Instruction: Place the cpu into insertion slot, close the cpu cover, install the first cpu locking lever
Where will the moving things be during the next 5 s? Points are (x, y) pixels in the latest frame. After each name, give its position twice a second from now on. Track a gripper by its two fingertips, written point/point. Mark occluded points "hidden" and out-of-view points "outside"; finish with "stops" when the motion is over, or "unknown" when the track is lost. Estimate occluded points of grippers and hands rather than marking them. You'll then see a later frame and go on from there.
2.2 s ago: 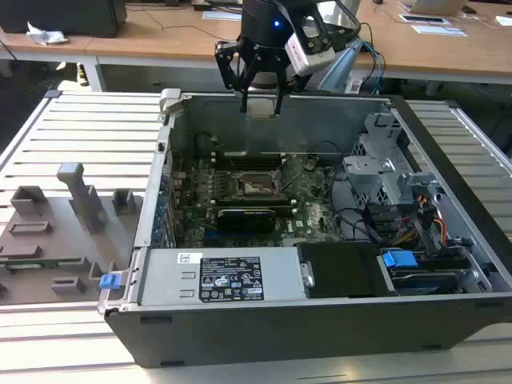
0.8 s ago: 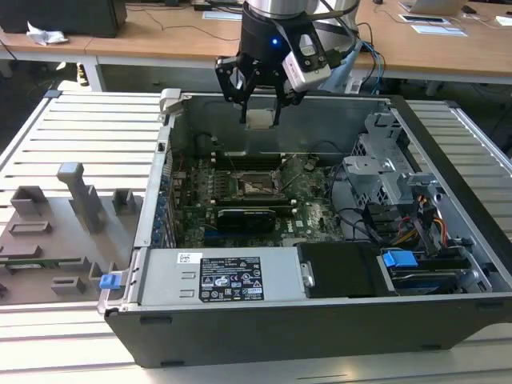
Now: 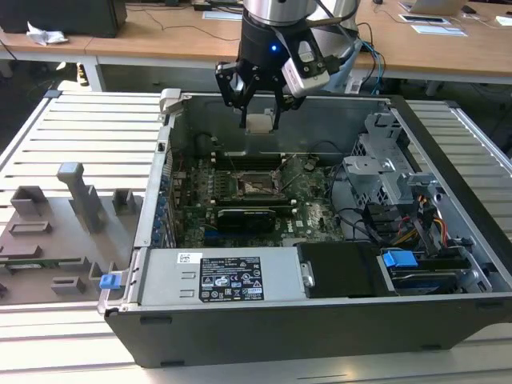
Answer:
silver square CPU chip: (259, 124) (259, 125) (259, 127) (259, 128) (258, 130) (258, 132) (258, 135) (258, 138) (257, 140) (257, 142) (257, 145)
gripper: (272, 128)/(245, 127) (272, 130)/(245, 129) (271, 132)/(245, 130) (271, 133)/(245, 132) (271, 134)/(245, 133) (271, 137)/(245, 135) (271, 139)/(244, 138) (270, 141)/(244, 140) (270, 143)/(244, 142) (270, 146)/(244, 145) (270, 149)/(244, 148)

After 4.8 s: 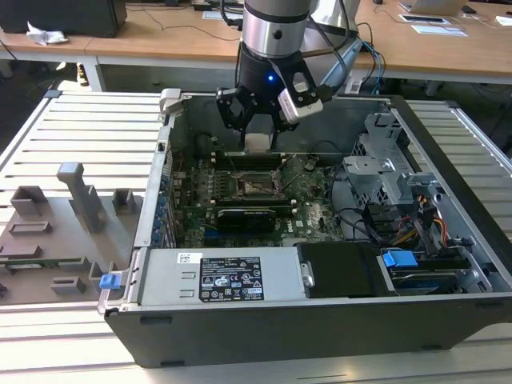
silver square CPU chip: (257, 143) (257, 147) (257, 150) (258, 153) (259, 154) (259, 156) (260, 158) (260, 159) stops
gripper: (270, 148)/(244, 147) (269, 151)/(244, 150) (269, 154)/(244, 153) (270, 156)/(245, 155) (271, 157)/(246, 157) (272, 158)/(247, 158) (272, 160)/(248, 160) stops

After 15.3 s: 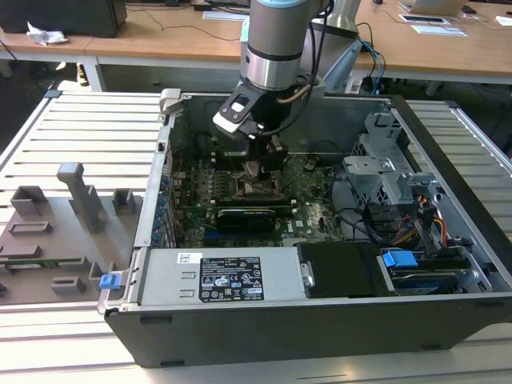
silver square CPU chip: (256, 170) (257, 170) (257, 170) (257, 170) (258, 170) (258, 170) (258, 170) (258, 173) (259, 175) (260, 177) (261, 180)

